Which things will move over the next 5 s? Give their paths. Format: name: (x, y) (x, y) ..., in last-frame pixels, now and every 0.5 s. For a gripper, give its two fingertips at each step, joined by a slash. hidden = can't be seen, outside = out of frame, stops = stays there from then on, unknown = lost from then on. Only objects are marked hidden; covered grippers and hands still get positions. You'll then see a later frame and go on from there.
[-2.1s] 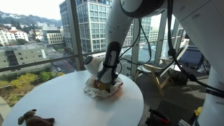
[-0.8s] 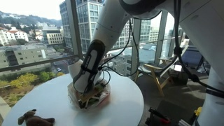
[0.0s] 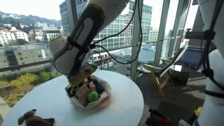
brown plush animal: (36, 120) (36, 120) (36, 120) (36, 120) (37, 120) (39, 119) (46, 114) (53, 105) (69, 85) (86, 70) (95, 84)
gripper: (89, 89)/(78, 98) (66, 90)/(53, 102) (47, 105)/(32, 120) (47, 111)/outside (47, 111)/outside (45, 114)/(35, 124) (48, 114)/(45, 116) (51, 104)/(50, 105) (60, 80)/(59, 80) (85, 69)/(84, 69) (93, 84)/(92, 85)

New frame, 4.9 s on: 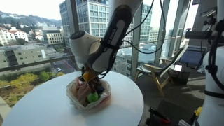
brown plush animal: (94, 83) (97, 86) (99, 87) (99, 87) (99, 86) (99, 86) (99, 86) (99, 86) (98, 87) stops
gripper: (91, 81)/(90, 82) (96, 87)/(95, 87) (98, 87)/(94, 91) (98, 79)/(90, 87) (103, 74)/(96, 84) (108, 75)/(101, 85) (118, 75)/(110, 81) (119, 77)/(110, 81) (114, 80)/(105, 84) (113, 86)/(104, 89) (112, 89)/(106, 92)

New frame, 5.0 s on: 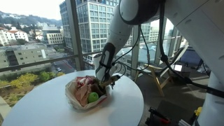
white and red plastic bag: (87, 93) (89, 94) (95, 94) (100, 91) (104, 92) (107, 94) (111, 94) (113, 94) stops
brown plush animal: (97, 87) (99, 89) (103, 88) (105, 82) (109, 85) (114, 89) (118, 88) (120, 88) stops
green apple: (93, 97) (93, 98) (99, 98) (103, 94) (109, 97) (112, 101) (114, 101) (115, 101) (115, 101) (115, 101) (116, 100)
pink cloth: (83, 93) (83, 94) (89, 94) (94, 92) (99, 93) (103, 94) (105, 94) (106, 93) stops
gripper: (112, 89)/(106, 92) (112, 91)/(111, 92) (117, 88)/(117, 88) (119, 73)/(119, 74) (119, 76)/(119, 76) (125, 81)/(124, 85) (116, 75)/(111, 84) (104, 94)/(95, 105) (101, 97)/(91, 108) (106, 100)/(98, 110) (113, 107)/(106, 118)

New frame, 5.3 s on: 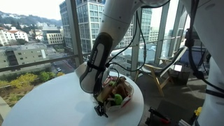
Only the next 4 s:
white and red plastic bag: (113, 94) (113, 94) (113, 94) (112, 94) (111, 92) (109, 89) (106, 89) (103, 95) (101, 101)
brown plush animal: (121, 88) (121, 88) (121, 88) (122, 89) (122, 89) (121, 88) (119, 89) (117, 96) (114, 102)
green apple: (117, 99) (118, 99) (118, 99) (118, 100) (113, 97) (109, 89) (107, 84) (104, 92) (100, 103)
pink cloth: (108, 92) (108, 92) (108, 92) (108, 92) (106, 89) hidden hidden hidden (103, 95)
gripper: (114, 105)/(107, 116) (116, 107)/(111, 115) (114, 110)/(113, 111) (113, 111)/(113, 111) (106, 105)/(106, 105) (99, 88)/(99, 88) (97, 74)/(97, 74) (96, 87)/(95, 87) (98, 98)/(97, 99)

